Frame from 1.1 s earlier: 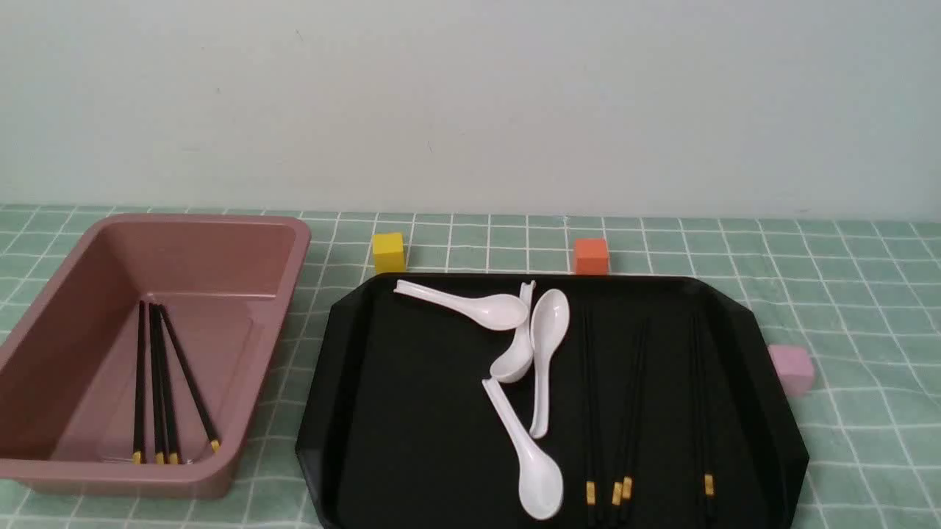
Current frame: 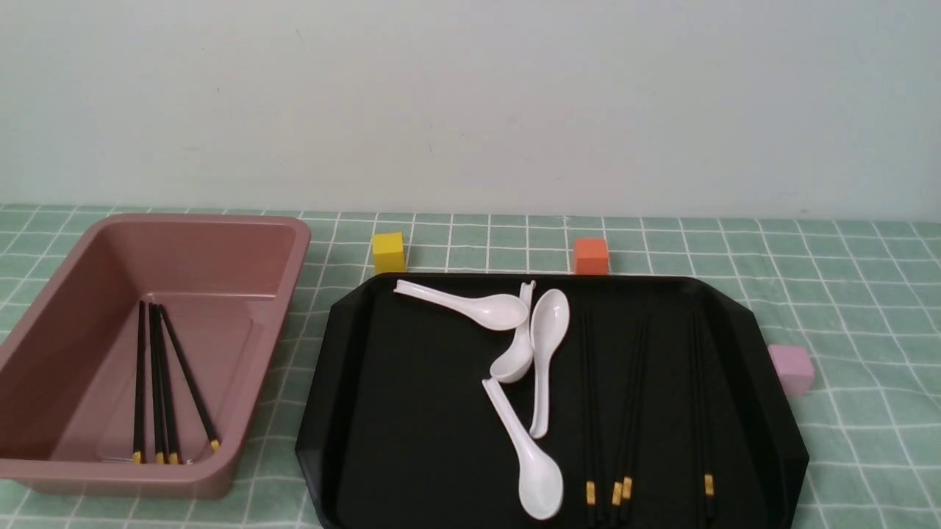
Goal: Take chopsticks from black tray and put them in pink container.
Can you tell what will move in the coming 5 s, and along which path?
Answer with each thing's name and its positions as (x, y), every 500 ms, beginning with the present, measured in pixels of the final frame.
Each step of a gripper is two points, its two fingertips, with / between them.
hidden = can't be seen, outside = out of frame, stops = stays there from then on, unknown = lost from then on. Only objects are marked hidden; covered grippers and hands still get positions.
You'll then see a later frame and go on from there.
black chopsticks with gold bands: (590, 413) (590, 413) (590, 413) (590, 413) (590, 413) (590, 413) (590, 413) (590, 415) (580, 354) (443, 291) (204, 279)
robot's right gripper: outside outside outside (932, 443)/(933, 443) (625, 501)/(628, 500) (579, 454)/(599, 451) (568, 452)/(608, 448) (581, 456)/(603, 454) (602, 428)/(618, 427) (361, 232)/(378, 236) (179, 328)/(196, 329)

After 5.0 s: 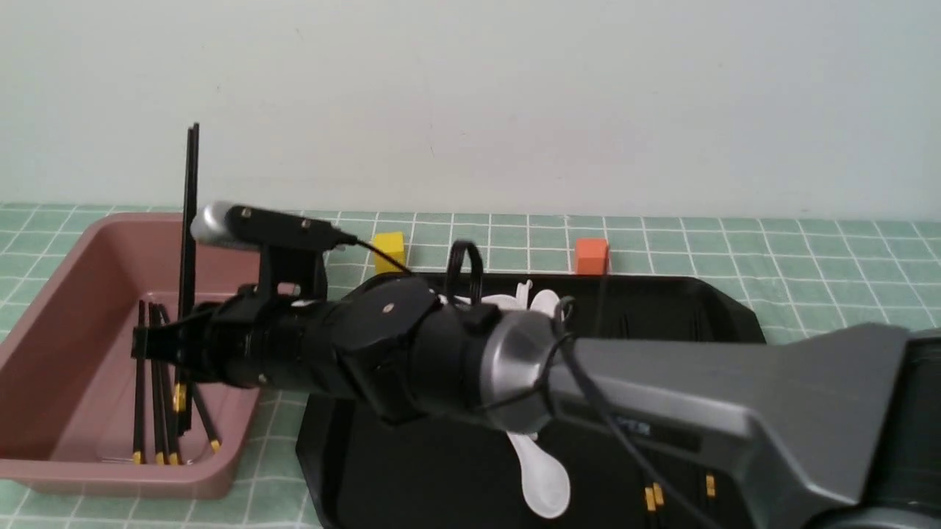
black chopsticks with gold bands: (188, 278) (192, 333) (196, 378) stops
robot's right gripper: (177, 335)/(194, 335) (124, 349)/(173, 345) (156, 340)/(156, 339) (642, 336)/(643, 335) (859, 499)/(861, 497) (840, 489)/(843, 485) (851, 490)/(855, 485) outside outside outside outside

